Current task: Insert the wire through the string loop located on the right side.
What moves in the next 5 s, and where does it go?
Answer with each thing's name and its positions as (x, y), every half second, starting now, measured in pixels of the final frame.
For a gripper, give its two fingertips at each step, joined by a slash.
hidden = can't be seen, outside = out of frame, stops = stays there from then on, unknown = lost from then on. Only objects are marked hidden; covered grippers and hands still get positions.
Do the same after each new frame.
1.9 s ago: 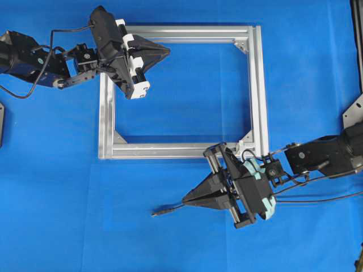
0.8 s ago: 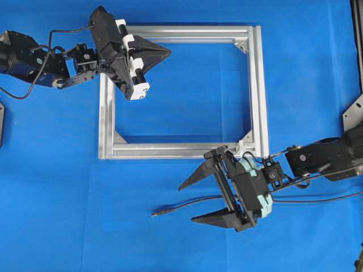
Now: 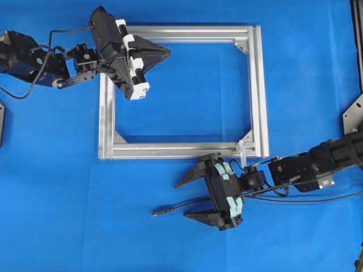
black wire with plug: (257, 199) (257, 199) (257, 199) (255, 199) (256, 199) (256, 199) (256, 199) (256, 199) (264, 195) (285, 183) (305, 172)
robot's right gripper: (185, 222)/(176, 185) (184, 218)/(177, 192) (181, 208)/(181, 207) (181, 209)/(180, 208) (183, 209)/(183, 209) (183, 209)/(183, 208) (183, 209)/(183, 208) (183, 210)/(183, 209) (195, 212)/(194, 211) (246, 193)/(246, 192) (291, 176)/(291, 175)

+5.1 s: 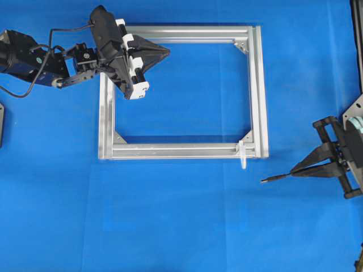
black wire with plug: (309, 169) (310, 162) (309, 154) (309, 150) (309, 150) (309, 150) (309, 150) (308, 150) (302, 151) (293, 153) (290, 152)
robot's right gripper: (295, 175)/(295, 174) (295, 167)/(295, 166) (290, 152)/(290, 152) (290, 152)/(290, 152) (290, 152)/(290, 151) (290, 152)/(290, 151) (290, 152)/(290, 152) (290, 152)/(290, 151) (277, 153)/(277, 152) (251, 153)/(251, 152) (249, 152)/(249, 152)

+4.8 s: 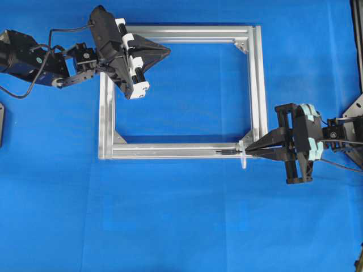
robot's left gripper: (168, 50)/(169, 52) (170, 78)/(171, 81) (163, 142)/(163, 144) (188, 140)/(188, 143) (228, 139)/(228, 142) (227, 133)/(228, 154) (228, 129)/(228, 168) (231, 133)/(232, 170) (230, 134)/(231, 171) (230, 137)/(231, 168) (231, 151)/(231, 156)

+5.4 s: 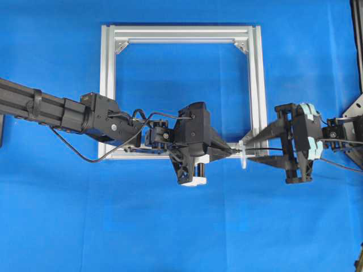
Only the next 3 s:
black wire with plug: (290, 151) (282, 154) (272, 156) (243, 156) (234, 155) (231, 154) (229, 152)
robot's left gripper: (231, 150)/(231, 156) (231, 150)/(231, 156) (194, 144)/(194, 150) (128, 136)/(128, 141) (91, 133)/(91, 138) (90, 134)/(90, 140) (87, 122)/(85, 154)
robot's right gripper: (250, 159)/(248, 145) (251, 171)/(247, 133) stops

